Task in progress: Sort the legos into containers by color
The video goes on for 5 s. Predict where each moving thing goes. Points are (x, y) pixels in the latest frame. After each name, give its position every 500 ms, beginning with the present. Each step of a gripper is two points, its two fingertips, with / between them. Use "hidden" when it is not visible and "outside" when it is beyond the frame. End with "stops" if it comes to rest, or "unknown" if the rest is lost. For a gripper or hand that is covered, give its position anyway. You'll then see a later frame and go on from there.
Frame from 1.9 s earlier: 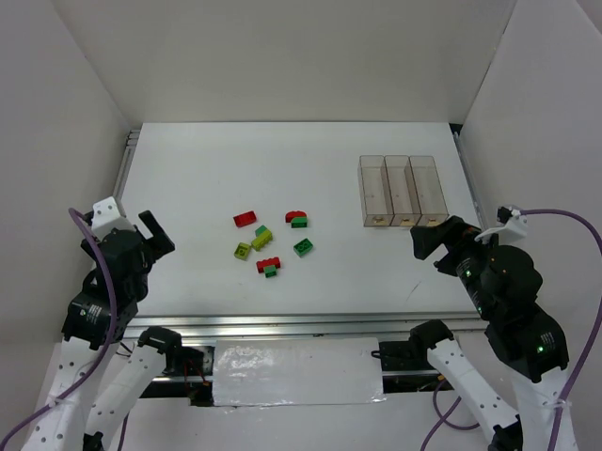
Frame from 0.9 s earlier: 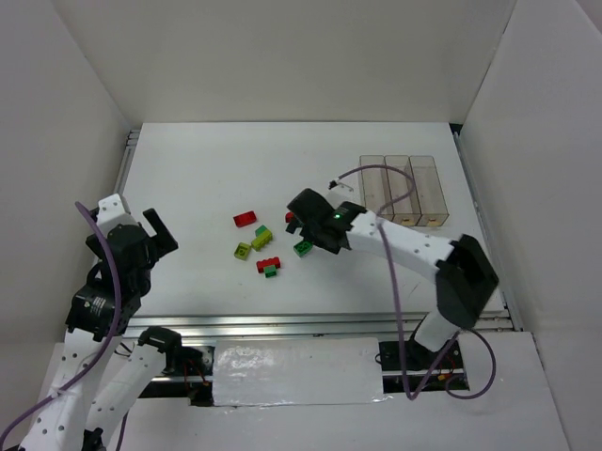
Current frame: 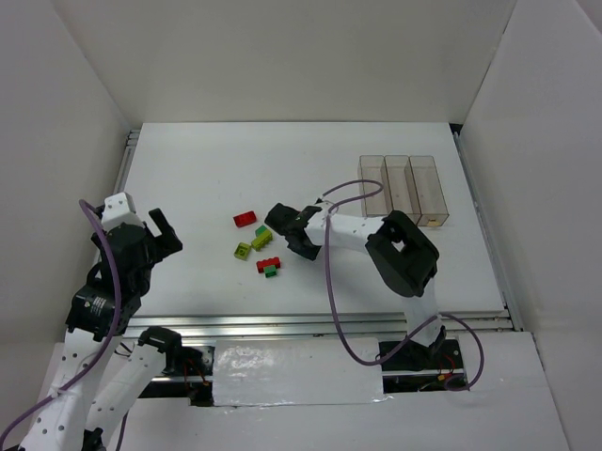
red rounded lego brick: hidden (295, 216) (295, 216) (295, 216) (295, 216) hidden hidden hidden (293, 224) (289, 234) (293, 239)
robot's left gripper: (135, 241)/(171, 227) (137, 239)/(173, 226) (139, 239)/(175, 226) (142, 237)/(178, 226) (144, 237)/(180, 226) (146, 237)/(181, 226) (148, 236)/(183, 227) (149, 236)/(185, 227) (173, 229)/(206, 222) (262, 224)/(281, 220) (281, 232)/(297, 228)
robot's right gripper: (302, 248)/(313, 253) (326, 214)/(337, 218) (369, 178)/(379, 181) (361, 177)/(390, 183) (285, 210)/(315, 206) (286, 227)/(314, 222) (289, 224)/(311, 219) (293, 226)/(308, 223) (301, 234)/(317, 230) (291, 243)/(304, 231) (290, 248)/(303, 235)

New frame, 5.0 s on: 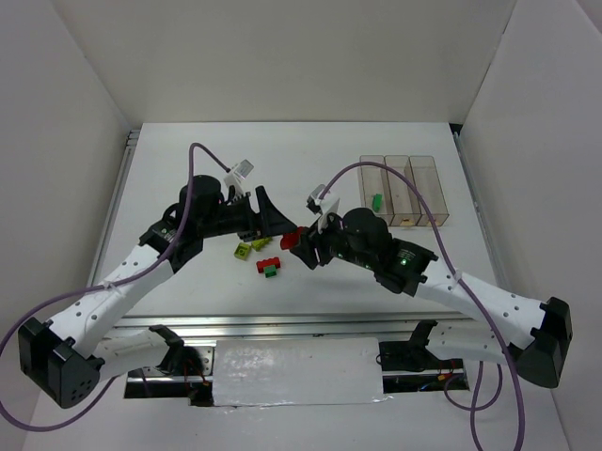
red rounded lego brick: (293, 239) (293, 238) (278, 224) (229, 217) (220, 236) (223, 238) (238, 235) (258, 237) (263, 236) (263, 240) (263, 244)
green lego brick: hidden hidden (305, 249) hidden hidden (376, 185) hidden (376, 185) stops
robot's left gripper: (280, 231)/(296, 227) (288, 233)/(296, 231) (275, 220)/(281, 218) (217, 208)/(228, 208) (210, 231)/(222, 232) (213, 230)/(225, 232) (234, 226)/(243, 232) (254, 227)/(261, 238) (259, 227)/(265, 239) (260, 233)/(265, 246) (258, 232)/(265, 247)
robot's right gripper: (290, 248)/(303, 234) (290, 247)/(303, 234) (295, 255)/(308, 241) (355, 182)/(372, 187) (368, 168)/(383, 174) (361, 168)/(388, 178) (291, 209)/(314, 218) (261, 227)/(276, 242) (265, 232)/(276, 244) (261, 234)/(269, 242) (261, 236)/(263, 237)

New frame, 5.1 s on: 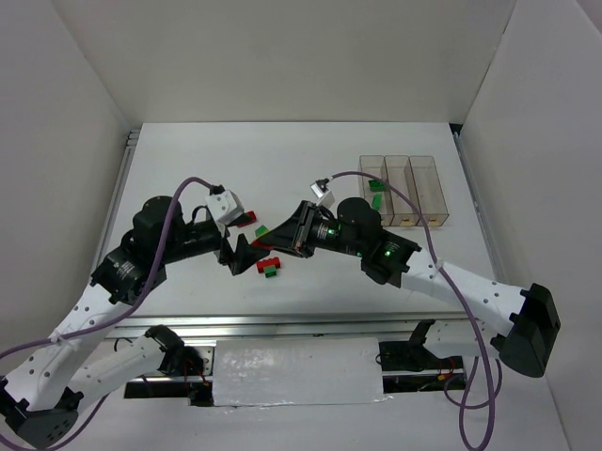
red rounded lego brick: (262, 244) (332, 207) (389, 184) (405, 182) (400, 185) stops
red rectangular lego brick: (245, 219) (245, 219) (245, 219) (245, 219) (245, 219) (245, 219) (245, 219) hidden hidden hidden (404, 193)
robot's left gripper: (252, 220)/(269, 251) (223, 200)/(251, 224) (177, 221)/(213, 222) (178, 226)/(214, 227) (145, 231)/(181, 220) (144, 231)/(180, 219) (149, 228)/(185, 218) (152, 227)/(188, 217) (154, 225)/(190, 217) (160, 224)/(196, 217) (165, 225)/(200, 220)
robot's right gripper: (260, 239)/(262, 241) (314, 202)/(317, 204) (406, 175)/(409, 178) (402, 164)/(420, 183) (286, 173)/(316, 175) (232, 213)/(260, 203) (231, 225)/(257, 213) (237, 224)/(256, 216) (252, 206)/(273, 200) (395, 161)/(415, 172) (395, 184)/(414, 195)

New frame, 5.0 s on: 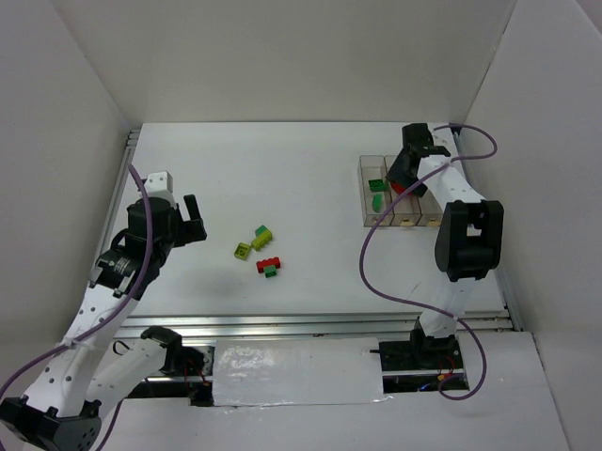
long red studded lego brick: (268, 264) (268, 264) (268, 264) (268, 264) hidden hidden hidden (292, 258) (308, 253) (311, 252) (296, 235)
small green lego brick: (270, 272) (270, 272) (270, 272) (270, 272) hidden hidden hidden hidden hidden hidden (312, 261)
robot's left gripper: (165, 225)/(200, 219) (166, 225)/(201, 220) (161, 225)/(197, 219) (160, 225)/(196, 219) (161, 225)/(197, 219) (163, 225)/(198, 219) (164, 225)/(200, 219) (235, 233)/(261, 230) (293, 246)/(312, 246) (309, 253)/(316, 252) (294, 242)/(303, 243)
robot's right gripper: (395, 183)/(414, 194) (391, 182)/(416, 197) (280, 221)/(311, 218) (253, 260)/(284, 253) (262, 273)/(284, 267) (262, 273)/(278, 268) (264, 271)/(275, 268) (291, 268)/(302, 262) (308, 263)/(317, 256) (310, 262)/(320, 255) (304, 262)/(314, 255)

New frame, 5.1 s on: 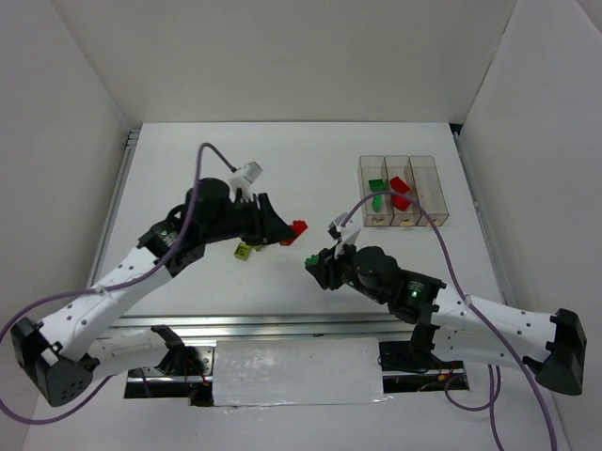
long red studded lego brick: (293, 233) (249, 219) (230, 232) (238, 237) (254, 241) (256, 250) (267, 235) (345, 196) (408, 185) (404, 210) (404, 213)
small green lego brick: (312, 261) hidden (375, 190) (374, 191) (372, 192) (372, 192) (372, 192) hidden (372, 192) stops
robot's left gripper: (286, 232)/(295, 233) (239, 214)/(251, 215) (218, 235)/(230, 238) (230, 234)/(241, 240) (250, 236)/(258, 243) (249, 247)/(257, 256) (242, 240)/(259, 261) (185, 235)/(219, 235) (179, 239)/(214, 236) stops
robot's right gripper: (307, 264)/(316, 257) (372, 210)/(382, 214) (375, 185)/(391, 194) (355, 188)/(382, 201) (300, 224)/(317, 237) (250, 239)/(263, 255) (248, 245)/(252, 249) (385, 172)/(390, 179) (407, 188)/(413, 194) (400, 194)/(416, 208) (388, 176)/(412, 196)

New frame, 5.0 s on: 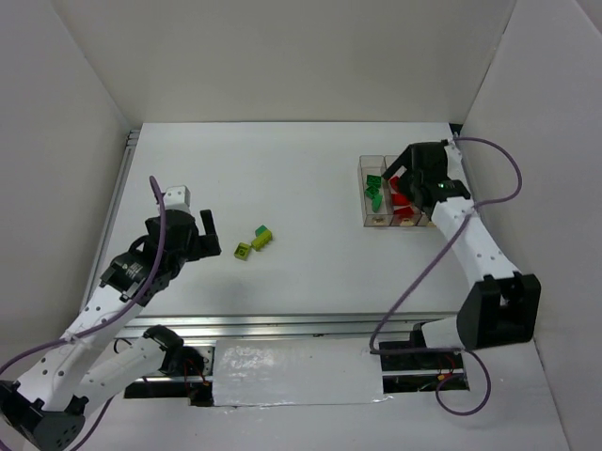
lime square lego brick: (243, 251) (243, 251) (243, 251) hidden hidden (301, 268) hidden (297, 270) (375, 212) (420, 174) (425, 184)
robot's left gripper: (181, 241)/(215, 236) (211, 249)/(241, 244) (225, 250)/(252, 248) (234, 252)/(246, 251) (245, 241)/(257, 242) (295, 264)/(303, 276) (296, 262)/(305, 273) (293, 258)/(306, 276) (252, 232)/(287, 241) (231, 236)/(265, 238) (235, 233)/(268, 235)
robot's right gripper: (388, 176)/(412, 196) (328, 227)/(356, 233) (328, 231)/(354, 235) (328, 232)/(354, 235) (324, 233)/(349, 237) (300, 249)/(322, 251) (293, 269)/(306, 268) (290, 265)/(295, 264) (368, 206)/(375, 211) (428, 171)/(433, 176) (421, 166)/(440, 185)

